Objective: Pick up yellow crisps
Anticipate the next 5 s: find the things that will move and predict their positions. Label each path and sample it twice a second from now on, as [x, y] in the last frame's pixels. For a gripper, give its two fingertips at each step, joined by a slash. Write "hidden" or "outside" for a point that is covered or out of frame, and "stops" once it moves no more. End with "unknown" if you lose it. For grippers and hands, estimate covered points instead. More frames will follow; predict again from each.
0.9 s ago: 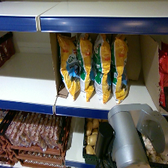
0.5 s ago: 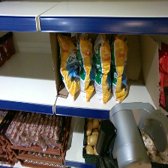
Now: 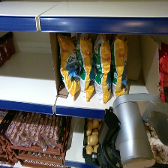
black robot gripper: [97, 147]/[122, 151] [95, 135]/[121, 138] [95, 124]/[121, 127] [96, 113]/[123, 117] [98, 104]/[124, 107] [101, 95]/[127, 98] [105, 86]/[131, 89] [109, 80]/[134, 83] [109, 77]/[135, 80] [109, 74]/[133, 76] [110, 70]/[132, 73]

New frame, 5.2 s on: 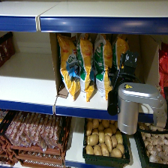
yellow crisp bag: [121, 67] [124, 66] [128, 66] [129, 68] [128, 74] [127, 88] [127, 107] [127, 127] [124, 143] [120, 150] [114, 151]
black robot gripper: [110, 69]/[133, 71] [114, 67]/[134, 69] [122, 67]/[130, 68] [125, 70]/[129, 70] [125, 75]/[128, 76] [125, 87]/[128, 87] [125, 104]/[129, 104] [126, 121]/[130, 122] [122, 137]/[126, 138] [118, 145]/[122, 146] [113, 147]/[116, 147]

